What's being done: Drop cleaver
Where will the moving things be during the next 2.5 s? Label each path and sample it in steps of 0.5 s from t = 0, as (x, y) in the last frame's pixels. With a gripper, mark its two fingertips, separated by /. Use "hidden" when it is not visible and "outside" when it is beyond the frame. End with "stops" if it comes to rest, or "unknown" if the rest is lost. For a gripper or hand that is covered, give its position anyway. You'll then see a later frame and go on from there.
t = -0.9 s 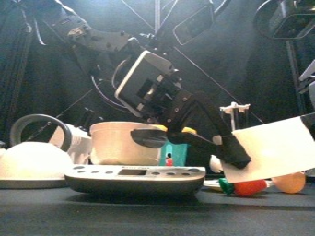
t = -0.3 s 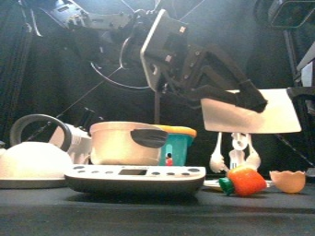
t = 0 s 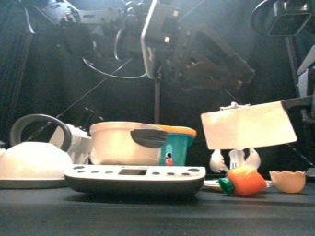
toy cleaver with black handle: (258, 124) (246, 122) (256, 143) (259, 153) (266, 185) (268, 185)
toy eggshell half: (288, 181) (288, 181) (288, 181) (288, 181) (288, 179) (298, 180)
left gripper: (253, 76)/(240, 86) (213, 49)/(203, 62) (179, 63)/(172, 73) (168, 67)/(161, 76) (160, 66)/(153, 74) (137, 69)/(132, 77)
right gripper: (313, 114)/(312, 111) (288, 117)/(283, 115) (296, 135)/(290, 134) (303, 142)/(297, 140) (309, 146)/(296, 143) (277, 130)/(270, 127)

